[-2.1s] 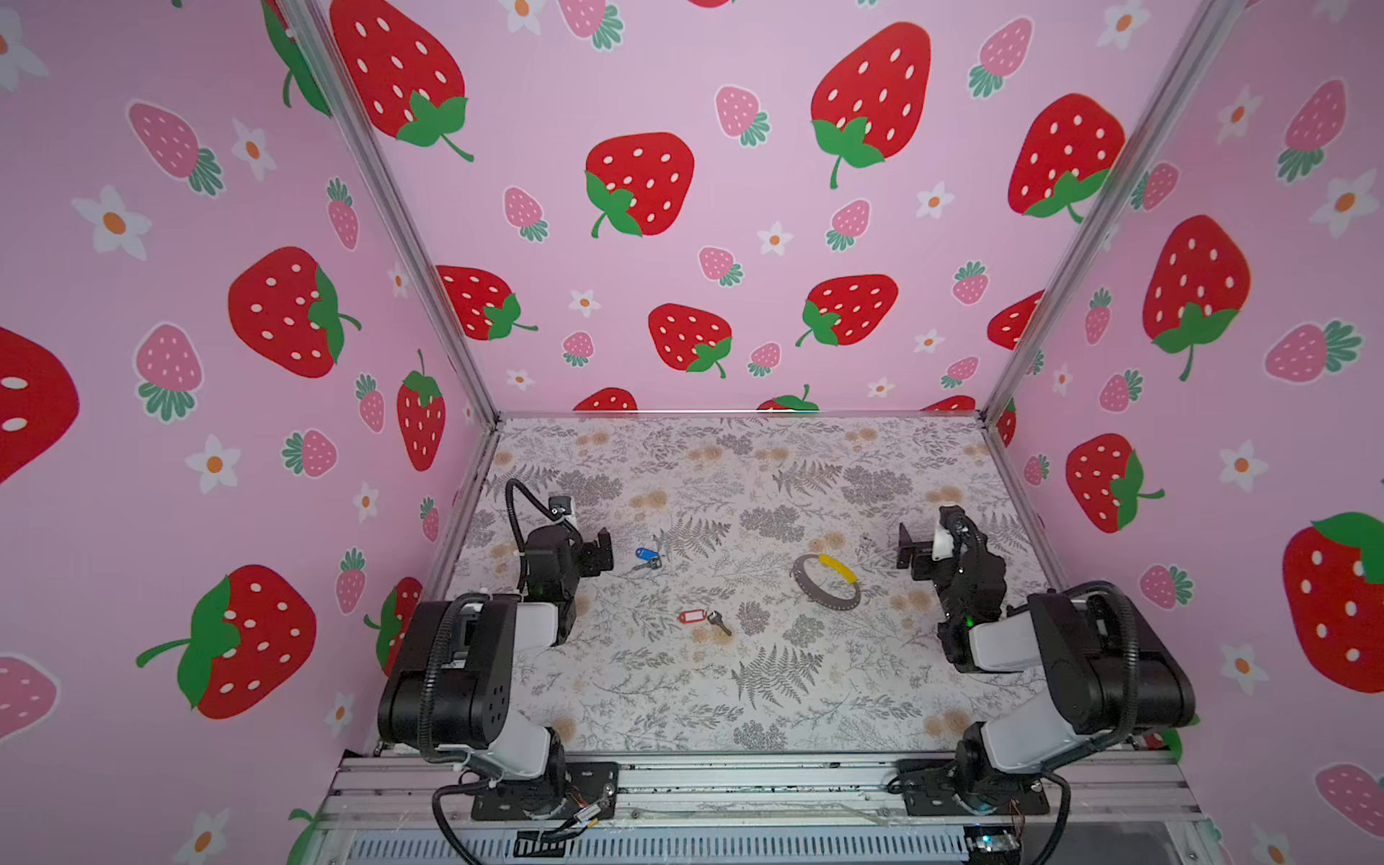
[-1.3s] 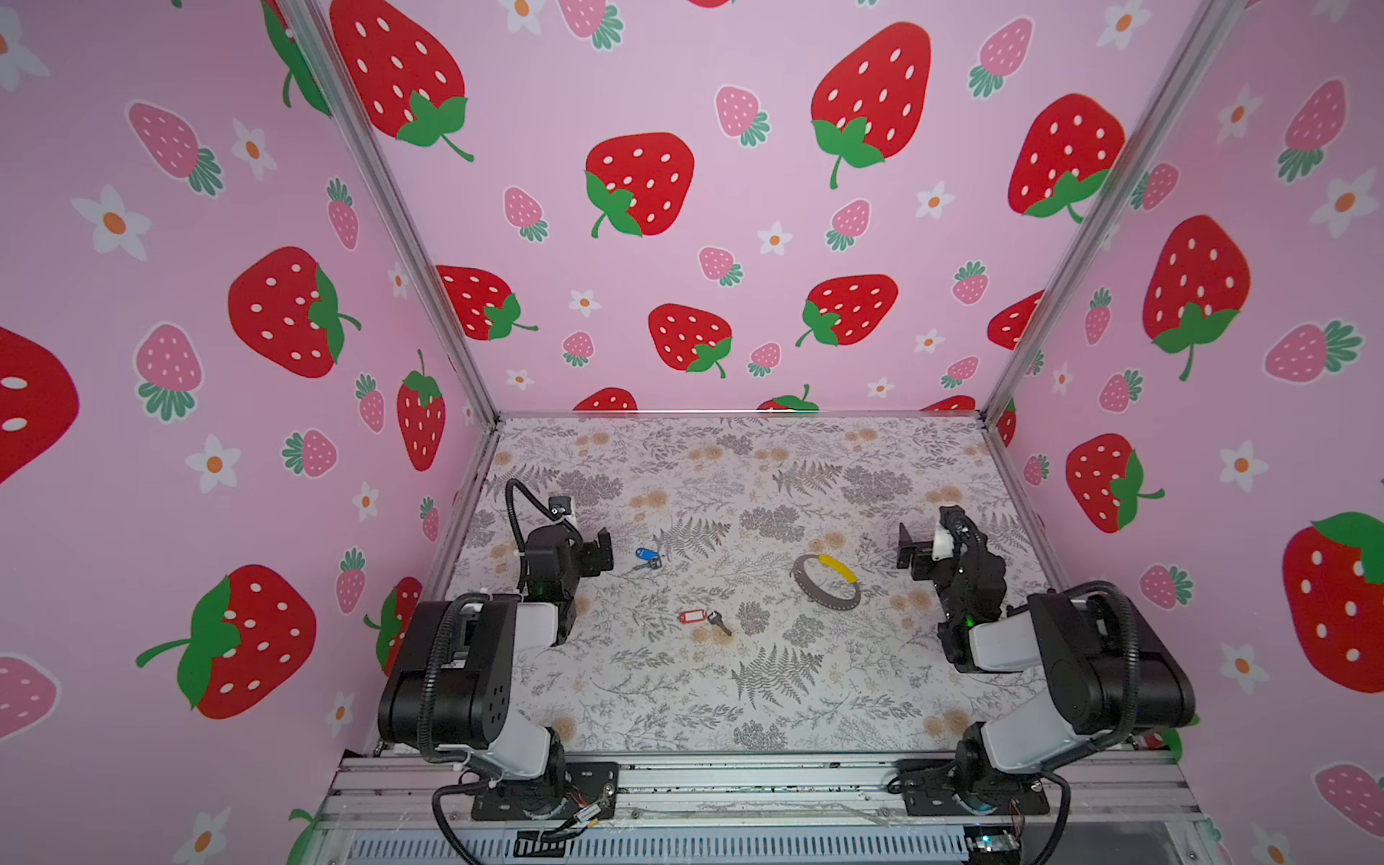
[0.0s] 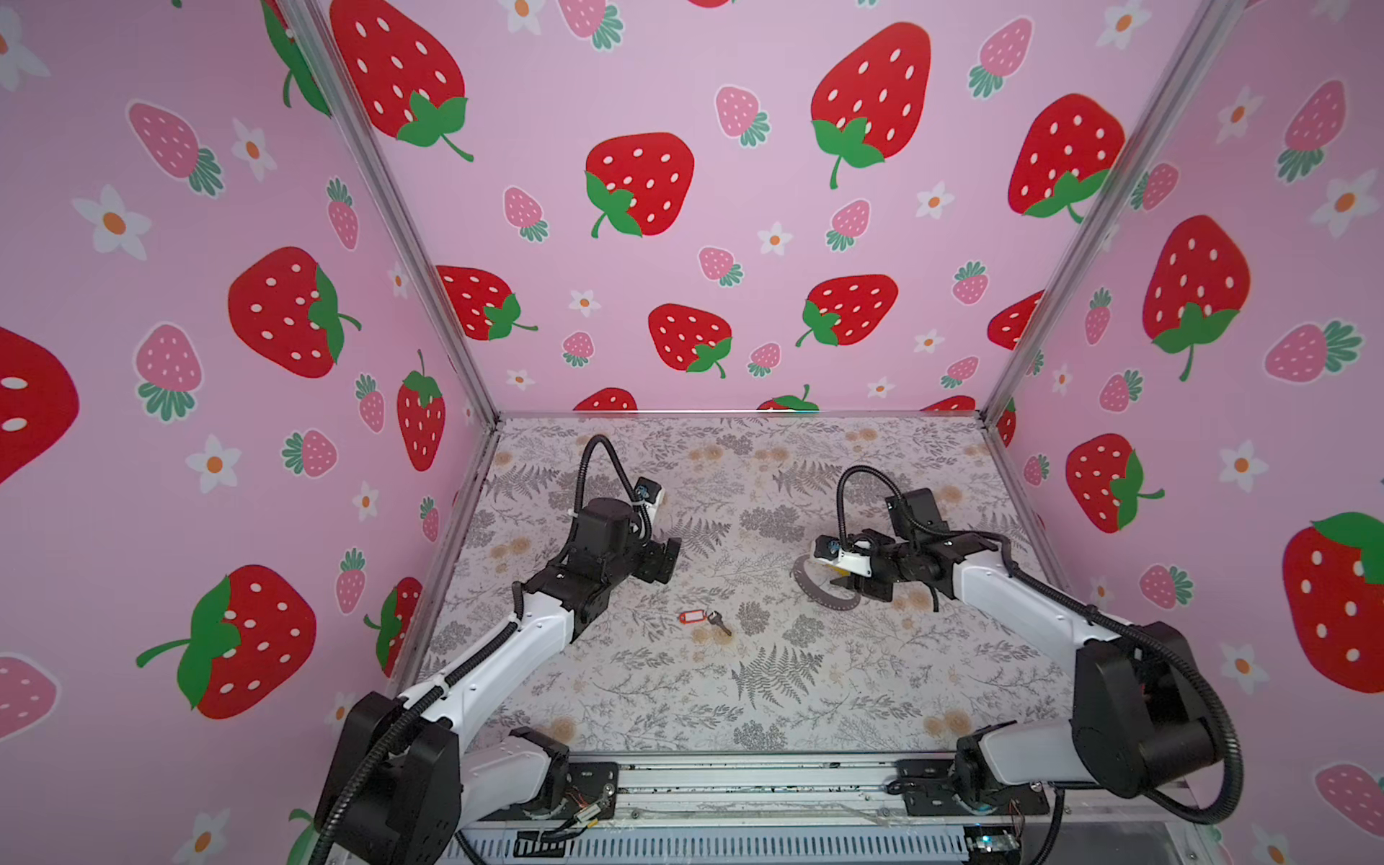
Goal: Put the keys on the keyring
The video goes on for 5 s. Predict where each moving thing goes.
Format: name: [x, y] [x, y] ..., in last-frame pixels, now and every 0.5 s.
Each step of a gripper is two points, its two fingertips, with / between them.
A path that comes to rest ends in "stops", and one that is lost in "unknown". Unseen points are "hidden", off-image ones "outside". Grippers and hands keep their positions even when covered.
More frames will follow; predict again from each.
large metal keyring with yellow sleeve: [826, 582] [826, 582] [826, 582] [826, 582] [826, 582] [826, 582] [809, 586] [787, 592] [787, 594] [774, 596] [763, 599]
robot's left gripper: [637, 518]/[681, 538] [661, 520]/[699, 545] [663, 520]/[700, 544] [671, 519]/[707, 544] [675, 519]/[711, 546] [682, 518]/[717, 546] [742, 552]/[756, 582] [765, 542]/[774, 567] [767, 549]/[773, 569] [764, 555]/[771, 576] [758, 564]/[765, 585]
robot's right gripper: [832, 583]/[835, 560] [830, 615]/[830, 598] [822, 608]/[822, 596] [819, 600]/[819, 588] [818, 601]/[818, 594] [818, 599]/[818, 598] [808, 570]/[808, 569] [790, 571]/[790, 569] [783, 576]/[783, 574] stops

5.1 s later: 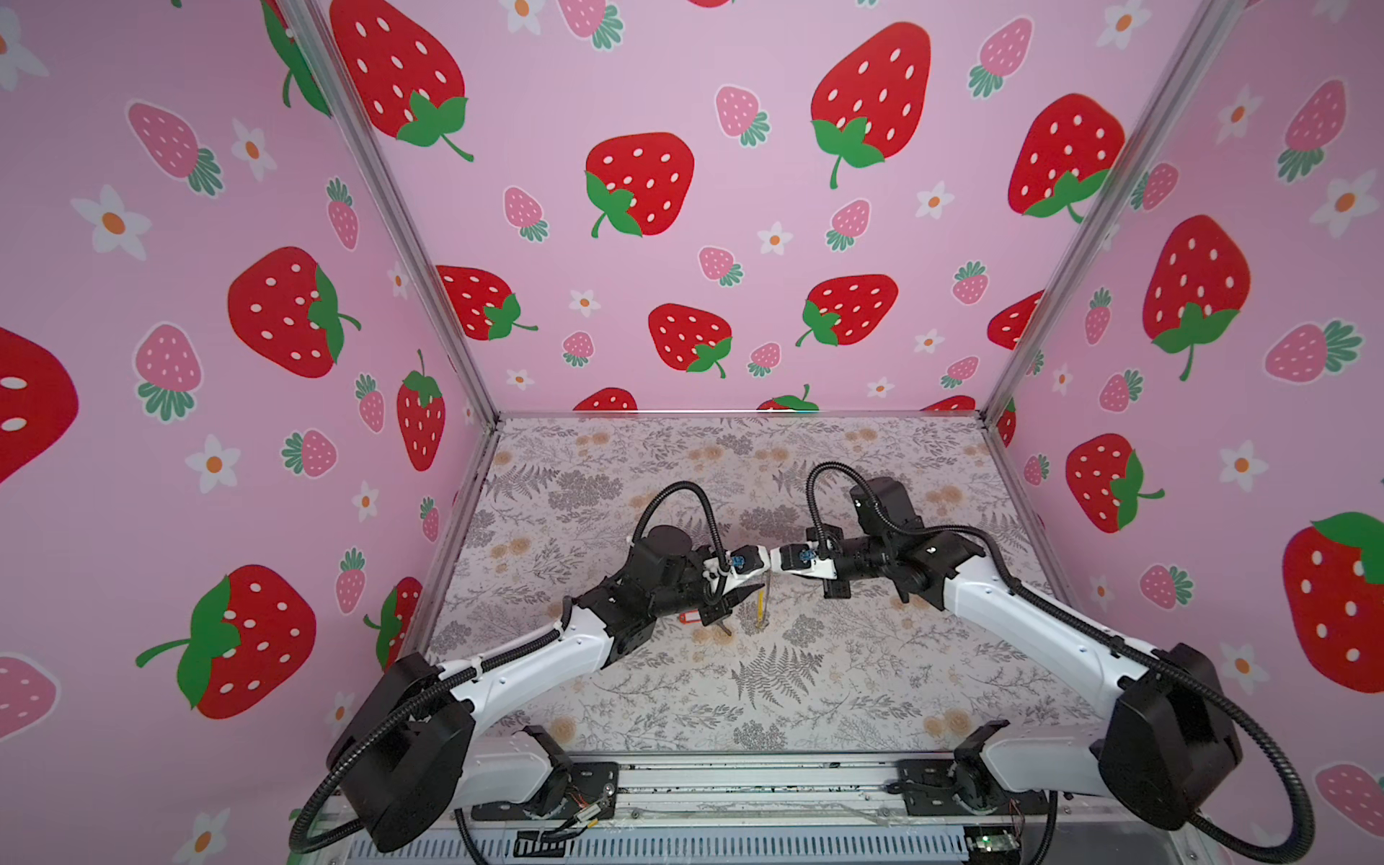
large metal keyring with yellow sleeve: [761, 599] [772, 596] [778, 593] [777, 592] [782, 587] [775, 582] [748, 576] [722, 571] [683, 558] [651, 548] [648, 549]
robot's left gripper: [758, 560]/[765, 581] [762, 565]/[766, 579] [764, 562]/[768, 574] [767, 562]/[770, 568] [772, 565]/[772, 566] [775, 556]/[775, 556] [767, 564]/[767, 564] [728, 543]/[728, 543] [649, 515]/[649, 516] [640, 526]/[640, 526] [641, 529]/[641, 529]
robot's right gripper: [776, 570]/[776, 570] [774, 566]/[774, 566] [773, 567]/[773, 567] [772, 565]/[772, 565] [785, 573]/[786, 554] [786, 566]/[788, 547] [785, 560]/[787, 542] [770, 568]/[773, 552] [722, 603]/[724, 592] [712, 612]/[714, 603] [708, 615]/[710, 608]

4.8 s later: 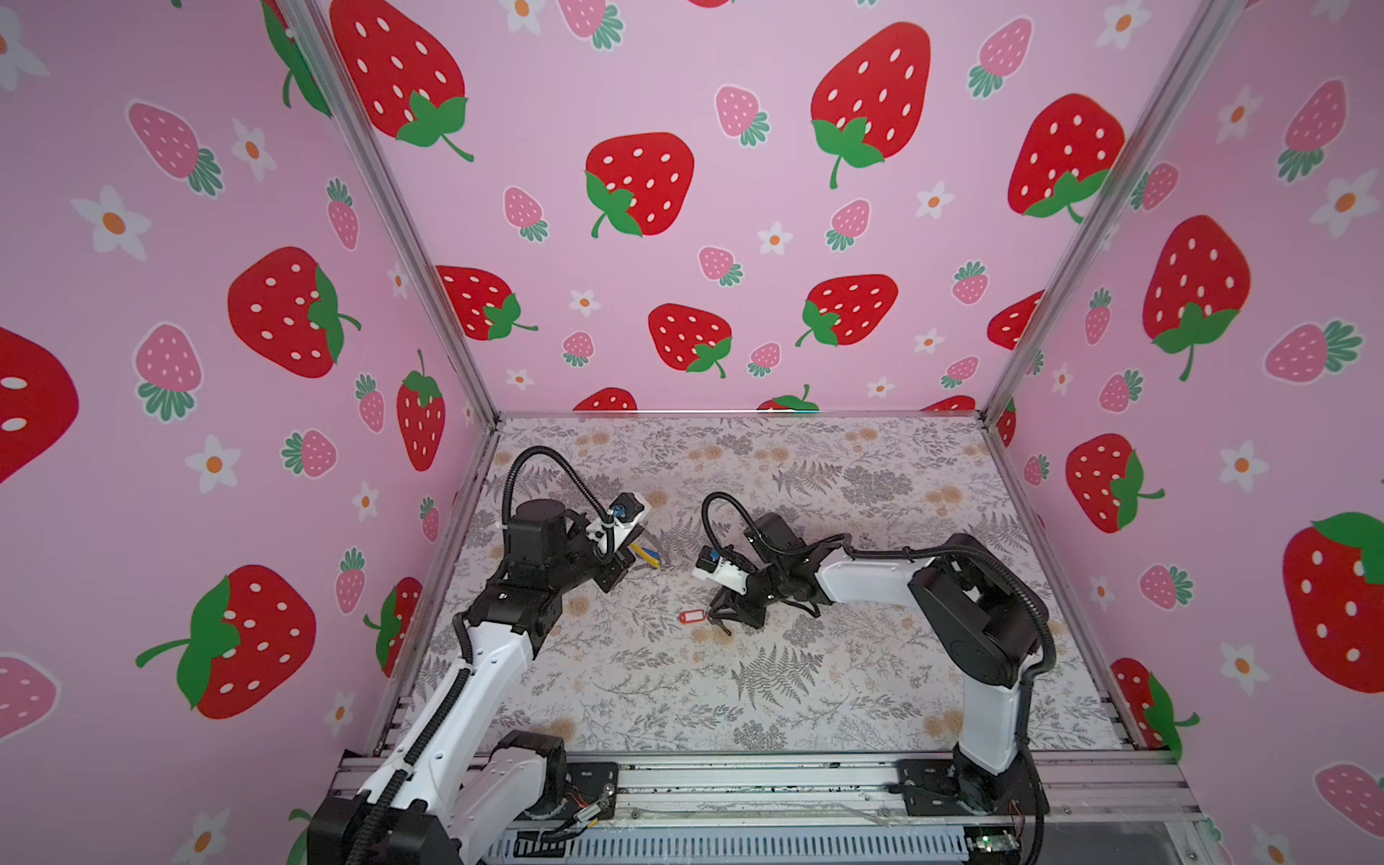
large metal keyring with yellow sleeve: [644, 549] [653, 549] [652, 549] [651, 549] [653, 549] [653, 547] [678, 558] [712, 573] [735, 593] [747, 596] [753, 599]
key with red tag: [705, 621] [705, 621] [705, 621] [705, 621] [705, 621] [709, 603] [726, 584] [748, 565] [768, 549] [769, 564] [767, 565]
robot's left gripper: [640, 528]/[640, 528] [641, 528]/[641, 529] [641, 529]/[641, 529] [641, 528]/[641, 528] [641, 528]/[641, 528] [642, 526]/[642, 526] [657, 534]/[657, 534] [701, 546]/[701, 546] [734, 563]/[735, 564] [744, 566]/[744, 566] [750, 569]/[750, 569]
robot's right gripper: [710, 616]/[712, 609] [709, 614]/[712, 607] [704, 615]/[706, 609] [705, 615]/[707, 610] [708, 616]/[708, 614] [709, 600]/[709, 600] [738, 562]/[738, 562] [765, 538]/[765, 538] [770, 541]/[770, 541] [773, 557]/[773, 557] [771, 561]/[771, 561]

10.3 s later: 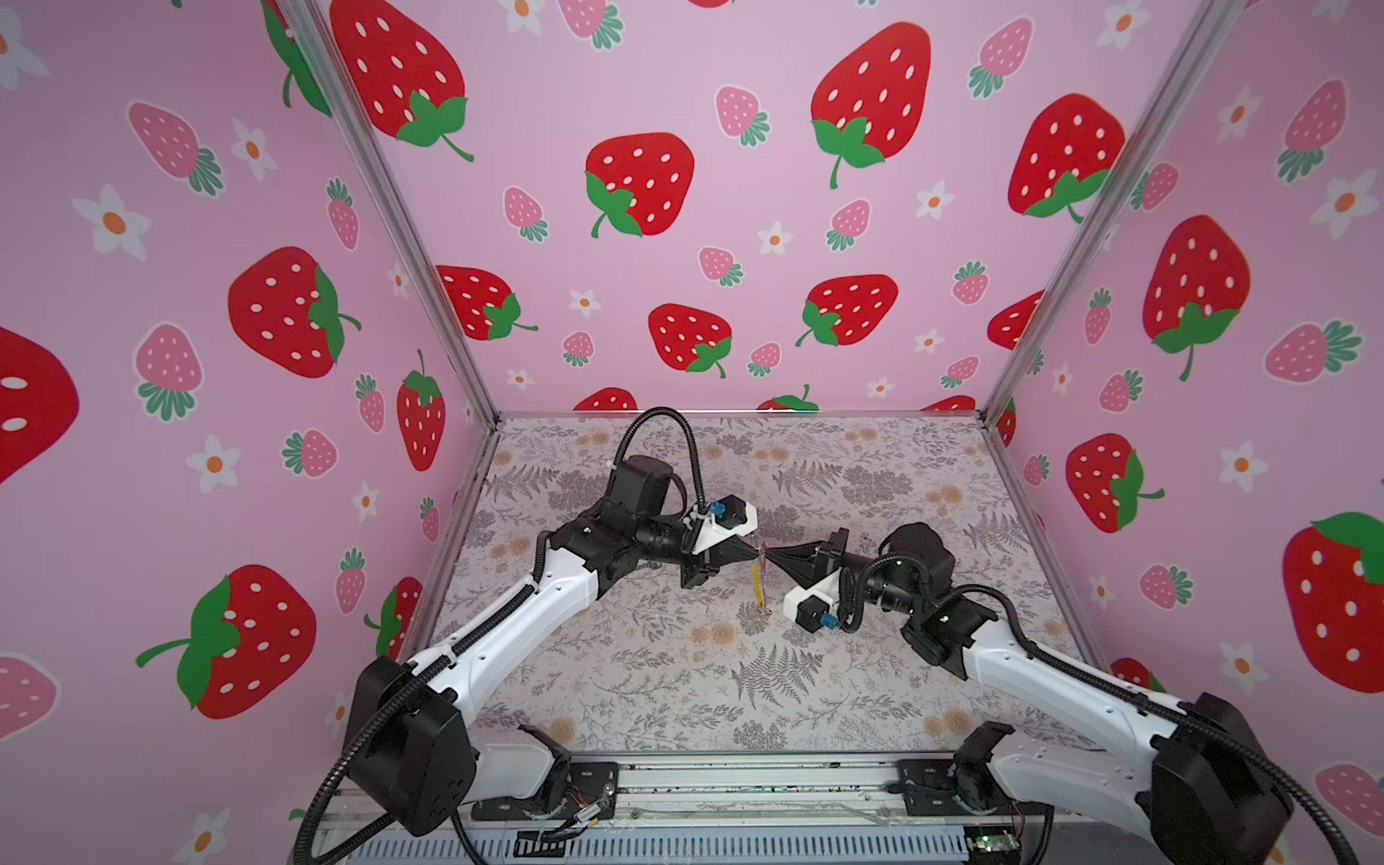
large metal keyring with yellow sleeve: [759, 580] [764, 562] [770, 545] [772, 532] [772, 532] [772, 537] [772, 540] [769, 542] stops
key with red tag: [763, 556] [768, 537] [772, 519] [774, 497] [776, 497] [776, 508] [775, 513] [773, 519] [771, 522] stops
robot's left gripper: [757, 551]/[757, 551] [759, 532]/[759, 532] [762, 517]/[762, 517] [764, 505]/[764, 505] [764, 505]/[764, 505] [765, 509]/[765, 509] [765, 512]/[765, 513] [764, 515]/[764, 515] [763, 515]/[763, 516] [757, 480]/[760, 499] [761, 497]/[762, 515]
robot's right gripper: [766, 554]/[766, 554] [771, 536]/[772, 531] [803, 517]/[808, 505] [797, 487]/[801, 477] [788, 489]/[790, 480] [781, 497]/[783, 488] [778, 512]/[780, 498] [771, 514]/[772, 506] stops

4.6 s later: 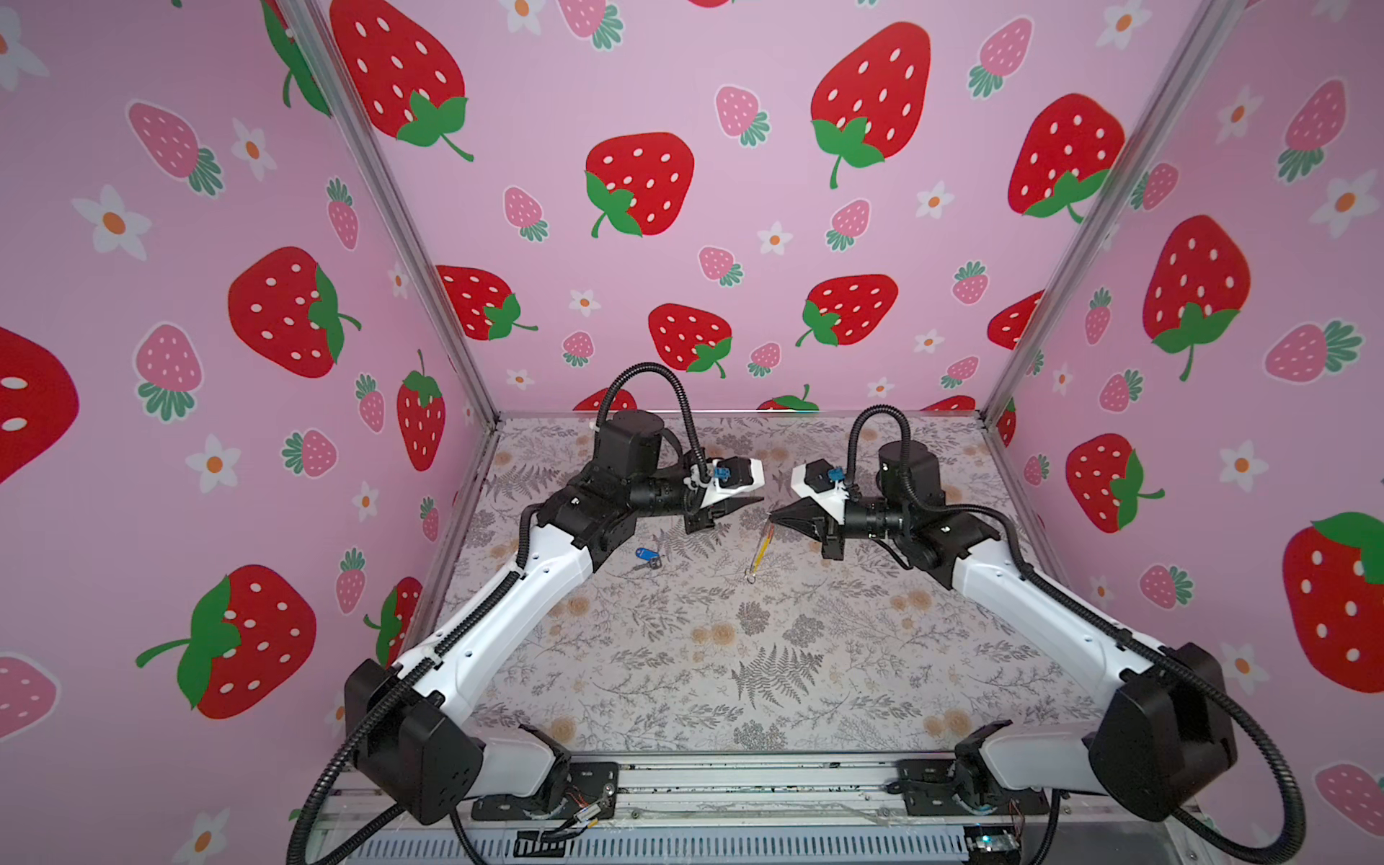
robot's left gripper: [756, 477]/[759, 497] [762, 496]/[763, 514] [761, 497]/[762, 513] [763, 503]/[763, 515] [761, 510]/[761, 513] [762, 510]/[762, 516] [762, 516]/[762, 516] [765, 509]/[765, 509] stops

